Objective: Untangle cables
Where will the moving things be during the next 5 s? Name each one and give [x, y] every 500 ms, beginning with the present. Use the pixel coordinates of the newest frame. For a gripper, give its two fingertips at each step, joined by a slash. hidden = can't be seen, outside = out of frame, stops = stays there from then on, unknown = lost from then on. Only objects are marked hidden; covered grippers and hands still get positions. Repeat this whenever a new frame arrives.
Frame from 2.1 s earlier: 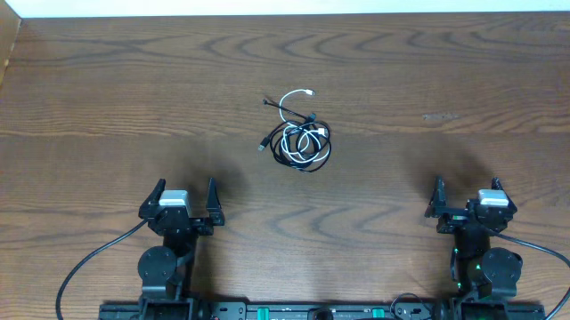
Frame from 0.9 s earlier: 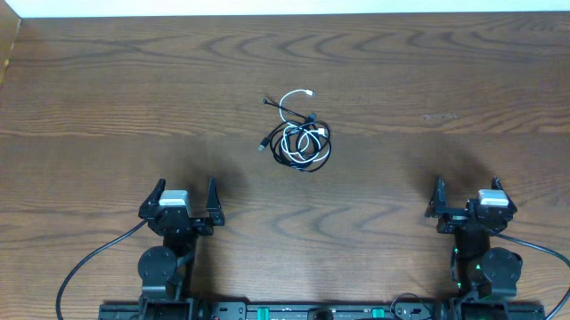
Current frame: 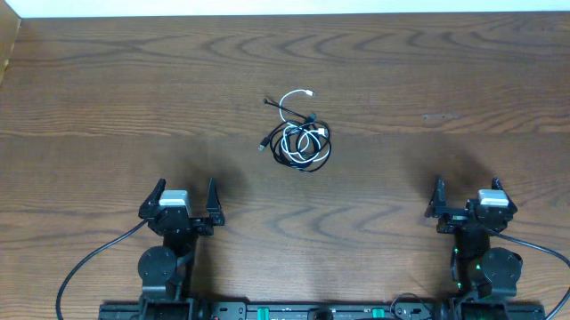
robot's left gripper: [167, 181]/[213, 180] [167, 181]/[213, 180] [167, 181]/[213, 180] [166, 181]/[212, 180] [160, 169]/[210, 172] [152, 151]/[206, 161] [208, 107]/[247, 109] [227, 143]/[258, 125] [241, 148]/[273, 132] [244, 143]/[276, 129] [244, 143]/[276, 128]
robot's right gripper: [438, 177]/[490, 179] [442, 176]/[494, 179] [441, 168]/[497, 165] [495, 207]/outside [449, 90]/[521, 57] [374, 67]/[398, 48] [310, 118]/[341, 121] [318, 120]/[342, 122] [316, 134]/[331, 137] [318, 137]/[324, 138] [321, 133]/[321, 133]

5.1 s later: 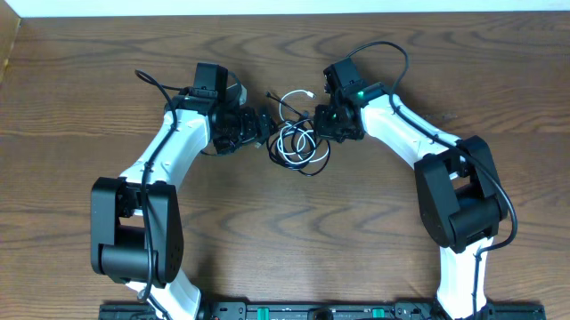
white cable: [297, 137] [291, 127] [284, 106] [271, 130] [278, 130] [276, 117] [284, 111] [289, 110] [304, 104] [312, 107] [298, 108]
long black cable: [293, 143] [283, 127] [274, 95] [281, 108] [276, 110] [269, 105] [264, 83] [269, 76] [262, 72] [252, 91] [247, 103]
short black cable: [301, 140] [292, 139] [273, 139] [258, 155] [262, 153] [253, 142] [266, 112] [279, 110] [291, 106] [289, 116] [268, 113]
robot's left gripper: [244, 143]/[276, 128] [244, 143]/[276, 127] [244, 141]/[276, 125] [245, 141]/[276, 124] [268, 130]/[269, 129] [265, 93]/[267, 92] [263, 56]/[264, 55] [271, 39]/[271, 38] [209, 41]/[210, 40] [200, 51]/[200, 50] [204, 64]/[205, 62]
robot's right gripper: [320, 132]/[320, 132] [301, 78]/[301, 78] [292, 26]/[292, 26] [314, 19]/[314, 19] [345, 61]/[351, 63] [330, 69]/[343, 71] [289, 75]/[313, 75] [274, 94]/[287, 93] [311, 99]/[311, 99] [315, 92]/[317, 92] [323, 92]/[336, 94]

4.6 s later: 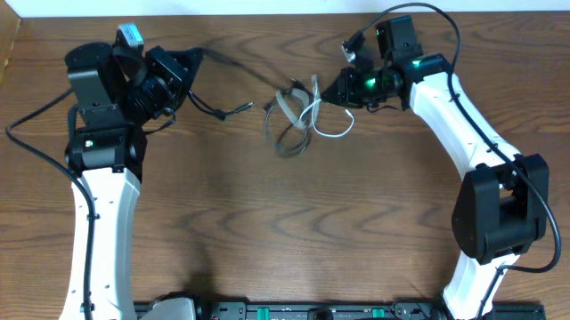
white cable: [313, 108] [294, 108] [290, 99] [306, 78] [312, 99] [313, 105] [313, 105] [313, 108] [313, 108] [317, 108] [320, 109]
long black cable: [250, 96] [247, 105] [263, 59] [261, 46] [260, 62] [267, 70] [272, 74] [275, 85] [282, 97] stops
short black cable: [288, 119] [263, 112] [262, 80] [289, 90] [286, 110] [284, 115] stops
robot's left gripper: [198, 58]/[199, 56] [218, 51]/[219, 50] [244, 1]/[244, 2] outside [215, 20]/[216, 18] [239, 27]/[240, 26] [234, 29]/[235, 28] [225, 68]/[231, 60] [185, 93]/[200, 76] [198, 100]/[214, 84] [212, 107]/[229, 90]
robot's right gripper: [324, 98]/[324, 98] [313, 89]/[335, 93] [304, 101]/[318, 99] [320, 107]/[328, 107] [312, 77]/[344, 75] [336, 63]/[381, 67] [341, 70]/[385, 67] [348, 70]/[392, 72] [341, 79]/[384, 77] [371, 74]/[415, 89] [323, 91]/[356, 100]

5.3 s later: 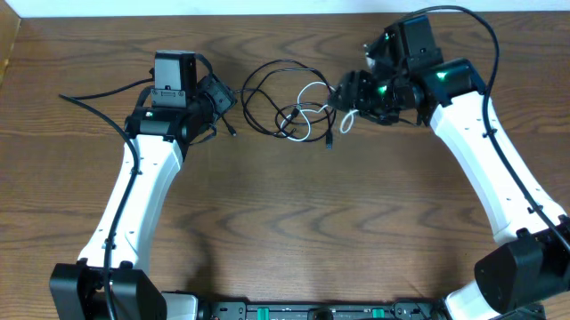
white cable: [321, 112] [319, 109] [318, 105] [321, 97] [318, 98] [317, 98] [318, 98] [318, 98] [317, 98] [319, 102] [321, 108]
robot's left gripper: [212, 107]/[229, 90] [219, 106]/[236, 89] [251, 99]/[267, 87] [270, 82]/[287, 76] [284, 79]/[305, 80] [291, 74]/[296, 75] [294, 71]/[295, 72] [287, 72]/[303, 73] [296, 77]/[310, 79] [303, 74]/[304, 74] [280, 77]/[302, 79]
robot's right gripper: [333, 102]/[355, 110] [343, 95]/[381, 118] [302, 56]/[336, 75] [291, 23]/[315, 48] [282, 33]/[302, 60] [280, 36]/[300, 63] [281, 40]/[301, 66] [282, 34]/[301, 62] [283, 29]/[300, 59] [288, 42]/[308, 71] [332, 37]/[355, 69]

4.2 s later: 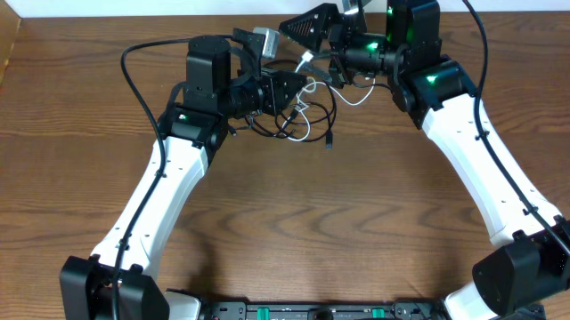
white cable: [317, 98] [320, 104] [322, 111] [324, 116] stops
long black cable: [284, 100] [284, 100] [284, 100] [284, 100] [284, 100] [284, 100] [284, 100] [284, 100] [284, 100] [293, 93] [311, 87]
robot's left gripper: [301, 78]/[304, 78] [302, 72]/[303, 73] [271, 77]/[305, 79] [248, 78]/[286, 75] [254, 118]/[287, 104] [205, 128]/[236, 107] [177, 138]/[203, 111] [178, 139]/[203, 112] [178, 139]/[203, 112] [178, 139]/[203, 112] [184, 139]/[209, 111]
robot's right gripper: [283, 30]/[299, 60] [300, 48]/[325, 78] [334, 38]/[359, 70] [378, 62]/[412, 92] [344, 88]/[383, 106] [294, 101]/[333, 103] [274, 136]/[297, 136] [279, 132]/[290, 132] [278, 136]/[287, 137] [284, 136]/[284, 136] [299, 45]/[299, 45]

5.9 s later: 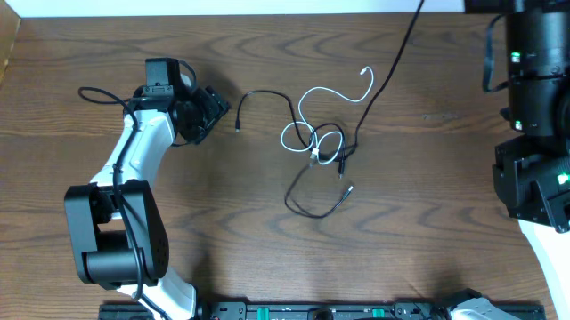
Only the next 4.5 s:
white cable: [322, 121] [336, 116] [337, 116] [337, 116] [337, 116] [337, 116] [337, 116] [337, 116] [338, 116] [342, 112]
long black cable: [354, 128] [370, 130] [366, 129] [366, 130] [368, 130] [367, 130] [367, 130] [367, 130] [355, 126] [342, 114]
short black cable: [299, 127] [316, 128] [319, 129] [321, 130] [321, 130] [321, 130] [321, 130] [321, 131] [321, 127] [321, 114]
robot's left gripper: [213, 125]/[230, 105] [260, 60]/[271, 53] [335, 71]/[351, 74] [387, 88]/[402, 102] [407, 94]/[420, 114] [407, 92]/[421, 109] [406, 86]/[422, 102] [418, 97]/[423, 102] [399, 79]/[400, 80] [374, 27]/[375, 28]
robot's right gripper: outside outside outside outside outside outside outside outside outside outside/[516, 31]

